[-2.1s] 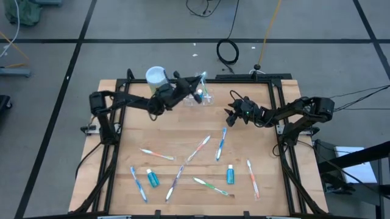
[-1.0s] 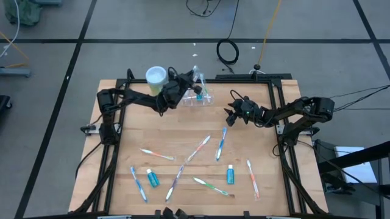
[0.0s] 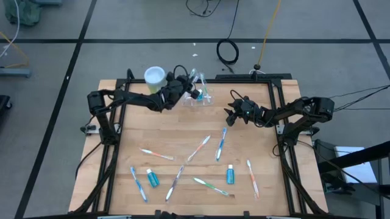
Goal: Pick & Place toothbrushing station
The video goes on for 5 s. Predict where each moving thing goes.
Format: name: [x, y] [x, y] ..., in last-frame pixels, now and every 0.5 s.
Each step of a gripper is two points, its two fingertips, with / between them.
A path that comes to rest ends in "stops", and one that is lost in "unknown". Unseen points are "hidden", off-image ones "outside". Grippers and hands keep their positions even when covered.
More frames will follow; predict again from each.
robot's left gripper: [190, 75]/[193, 76] [190, 63]/[193, 64] [190, 59]/[192, 61] [192, 66]/[194, 68] [189, 73]/[191, 75] [183, 70]/[185, 72] [172, 92]/[173, 94] [160, 128]/[160, 131] [157, 150]/[156, 153] [150, 164]/[149, 167] [153, 163]/[152, 167]

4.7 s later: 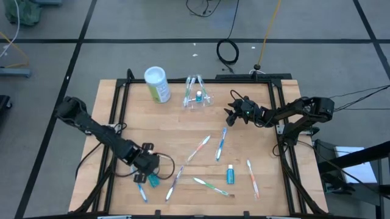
small blue mouthwash bottle: [152, 178] [152, 178] [152, 178] [153, 180] [154, 181] [155, 181] [157, 181] [178, 151] [196, 101] [197, 99] [197, 97]
robot's left gripper: [152, 165]/[151, 168] [153, 162]/[151, 169] [149, 167]/[144, 174] [153, 170]/[149, 175] [154, 170]/[150, 175] [154, 173]/[149, 176] [156, 172]/[153, 174] [175, 142]/[173, 144] [191, 94]/[188, 94] [195, 88]/[192, 88] [192, 86]/[189, 86]

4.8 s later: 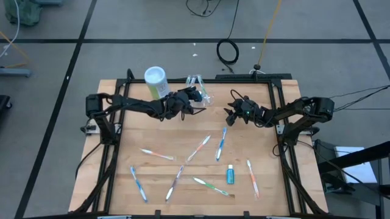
robot's left gripper: [195, 87]/[192, 87] [190, 87]/[186, 88] [191, 89]/[187, 90] [194, 90]/[191, 92] [197, 87]/[196, 91] [180, 87]/[182, 92] [177, 101]/[178, 106] [182, 103]/[183, 108] stops
robot's right gripper: [224, 108]/[227, 104] [224, 108]/[227, 104] [224, 108]/[227, 104] [224, 108]/[227, 104] [224, 108]/[227, 104] [218, 113]/[220, 109] [217, 124]/[219, 119] [220, 127]/[222, 123] [221, 129]/[223, 123] [227, 133]/[230, 125] [231, 135]/[233, 127]

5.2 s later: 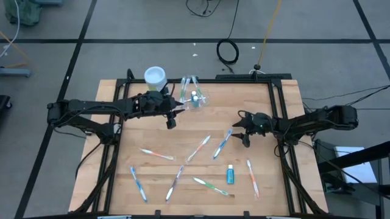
blue wrapped toothbrush: [222, 144] [221, 144] [217, 145] [211, 137] [205, 128] [202, 97] [200, 96] [200, 99] [202, 99] stops
pink wrapped toothbrush: [199, 149] [199, 149] [199, 149] [194, 135] [192, 130] stops
robot's right gripper: [231, 134]/[232, 126] [227, 136]/[228, 129] [225, 138]/[225, 133] [224, 136]/[224, 135] [219, 125]/[219, 124] [219, 94]/[219, 93] [222, 92]/[221, 92] [218, 96]/[217, 95] [217, 93]/[214, 90] [216, 79]/[220, 73] [220, 100]/[223, 95]

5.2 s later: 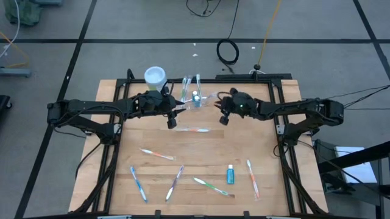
blue wrapped toothbrush: [204, 99] [205, 93] [206, 89] stops
robot's left gripper: [185, 104]/[186, 109] [185, 103]/[187, 108] [185, 104]/[186, 109] [186, 118]/[186, 123] [186, 126]/[186, 131] [185, 126]/[185, 131] [183, 125]/[183, 130] [180, 123]/[181, 131] [178, 125]/[178, 133] [177, 128]/[178, 132] [178, 119]/[178, 121]
robot's right gripper: [214, 104]/[215, 102] [209, 92]/[209, 91] [205, 86]/[205, 86] [214, 110]/[214, 110] [221, 116]/[221, 116] stops

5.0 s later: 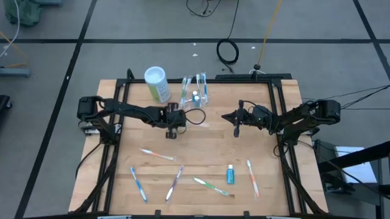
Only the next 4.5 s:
pink wrapped toothbrush: [191, 124] [189, 111] [186, 98] [184, 91] stops
robot's left gripper: [178, 119]/[178, 121] [183, 89]/[182, 90] [173, 77]/[172, 77] [170, 75]/[169, 75] [168, 79]/[167, 80] [168, 76]/[167, 77] [176, 80]/[174, 82] [184, 85]/[182, 91] [182, 90]/[182, 95] [178, 84]/[178, 90]

